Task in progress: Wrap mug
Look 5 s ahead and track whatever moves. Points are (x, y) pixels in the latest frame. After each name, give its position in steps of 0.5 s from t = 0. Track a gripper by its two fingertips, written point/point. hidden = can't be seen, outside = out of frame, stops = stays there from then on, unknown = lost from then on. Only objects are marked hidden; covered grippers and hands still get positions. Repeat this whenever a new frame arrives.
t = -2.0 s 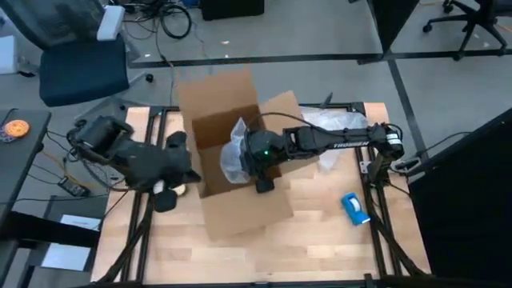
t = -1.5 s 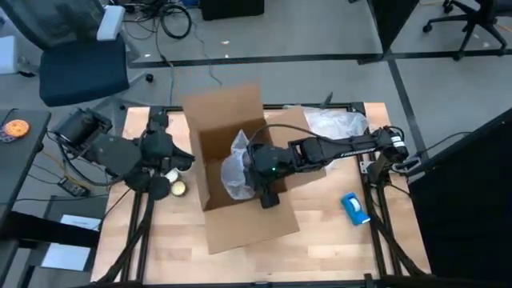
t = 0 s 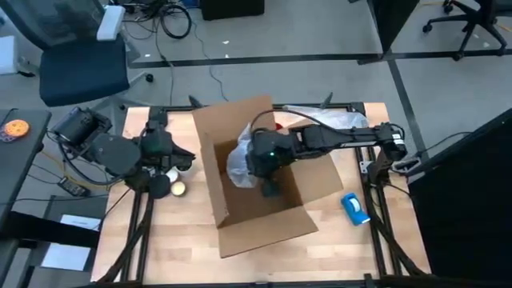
bubble-wrapped mug: (243, 162) (249, 184) (253, 198) (256, 201) stops
left gripper: (195, 155)/(195, 158) (196, 155)/(196, 158) (196, 155)/(196, 159) (196, 156)/(196, 159) (198, 160)/(198, 163) (208, 168)/(208, 171) (208, 182)/(208, 185) (202, 201)/(202, 204) (197, 221)/(197, 224) (200, 229)/(200, 232) (206, 231)/(206, 234)
right gripper: (246, 166)/(244, 150) (250, 188)/(248, 173) (253, 202)/(251, 188) (256, 206)/(253, 192) (243, 193)/(247, 175) (263, 196)/(269, 167) (296, 195)/(301, 171) (309, 210)/(311, 189) (326, 237)/(326, 223) (331, 239)/(330, 234) (331, 238)/(330, 234)

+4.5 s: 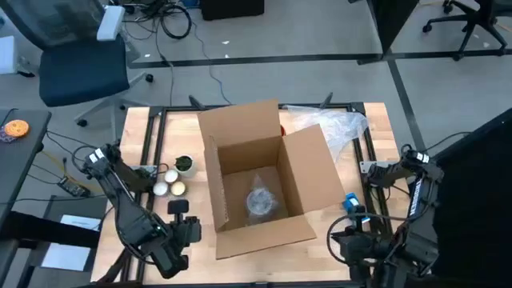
cardboard box: (256, 180) (256, 180) (256, 180) (256, 180) (256, 180) (256, 180) (256, 180) (256, 180) (246, 162) (245, 156) (245, 143)
bubble-wrapped mug: (260, 202) (260, 202) (260, 202) (260, 202) (260, 202) (260, 202) (260, 202) (260, 202) (251, 186) (250, 180) (249, 168)
left gripper: (200, 229)/(200, 232) (206, 231)/(206, 234) (211, 234)/(211, 237) (215, 234)/(215, 237) (217, 232)/(217, 235) (219, 231)/(219, 234) (222, 231)/(222, 234) (224, 232)/(224, 235) (215, 230)/(215, 233) (213, 216)/(214, 219) (208, 203)/(210, 206)
right gripper: (331, 239)/(330, 234) (331, 238)/(330, 234) (331, 237)/(330, 233) (329, 224)/(329, 221) (329, 211)/(329, 207) (325, 211)/(324, 208) (311, 226)/(310, 223) (296, 246)/(295, 242) (282, 228)/(282, 225) (279, 223)/(278, 220) (276, 213)/(275, 210)

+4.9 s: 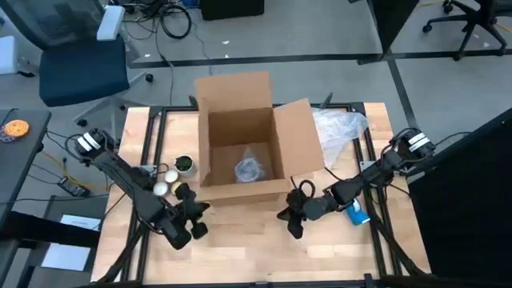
cardboard box: (246, 144) (240, 139) (232, 132) (232, 127) (234, 120) stops
bubble-wrapped mug: (250, 169) (245, 163) (240, 157) (239, 151) (238, 143) stops
left gripper: (209, 204)/(210, 206) (206, 201)/(208, 203) (206, 196)/(208, 199) (206, 181)/(207, 184) (203, 166)/(206, 169) (199, 181)/(201, 183) (206, 190)/(207, 192) (212, 199)/(213, 201) (218, 208)/(218, 210) stops
right gripper: (278, 218)/(277, 214) (271, 196)/(270, 193) (266, 181)/(265, 178) (264, 183)/(263, 180) (264, 170)/(263, 166) (259, 174)/(258, 170) (270, 163)/(270, 159) (281, 152)/(281, 149) (292, 142)/(293, 138) (292, 139)/(295, 129) (290, 138)/(295, 123)

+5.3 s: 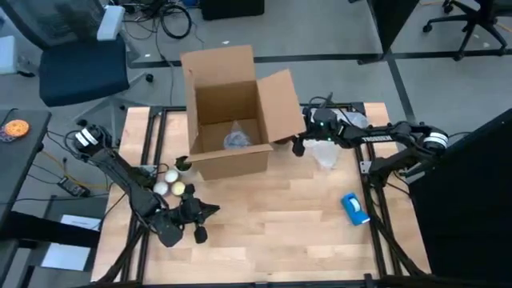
dark mug with red interior: (279, 131) (279, 131) hidden hidden hidden hidden hidden (288, 136) (290, 165) (283, 188) (272, 204)
right gripper: (288, 139)/(291, 121) (284, 138)/(287, 119) (282, 137)/(284, 120) (279, 136)/(281, 121) (278, 136)/(280, 122) (280, 137)/(281, 126) (282, 138)/(282, 130) (286, 142)/(287, 135) (289, 173)/(288, 165) (282, 196)/(281, 189) (271, 211)/(269, 204)

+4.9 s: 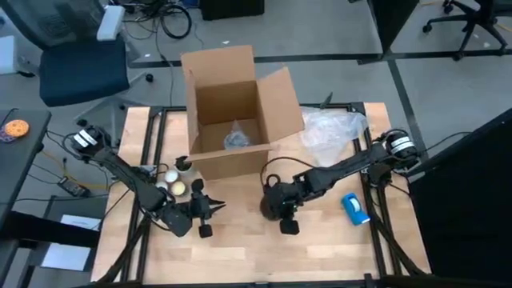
dark mug with red interior: (273, 205) (266, 200) stops
right gripper: (272, 212)/(270, 205) (266, 207)/(264, 200) (263, 207)/(262, 194) (279, 201)/(279, 188) (299, 194)/(300, 176) (311, 177)/(316, 157) (312, 155)/(322, 138) (314, 152)/(320, 134) (312, 147)/(315, 130) (310, 134)/(312, 126) (316, 131)/(317, 127)

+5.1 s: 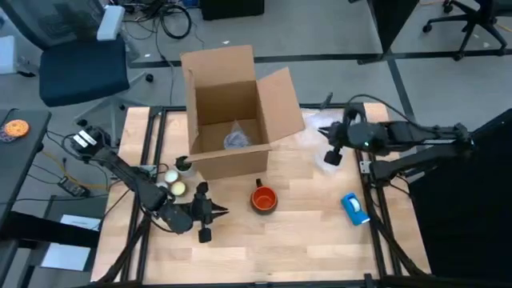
bubble wrap sheet: (328, 137) (329, 136) (329, 136) (328, 138) (324, 143) (316, 156) (311, 168) (313, 176) (315, 180) stops
right gripper: (318, 131)/(318, 128) (315, 157)/(318, 142) (310, 157)/(309, 140) (307, 160)/(306, 151) (306, 165)/(305, 161) (306, 175)/(306, 171) (305, 189)/(305, 185) (307, 206)/(306, 203) (308, 222)/(304, 208) (306, 232)/(299, 199) (304, 235)/(297, 197)

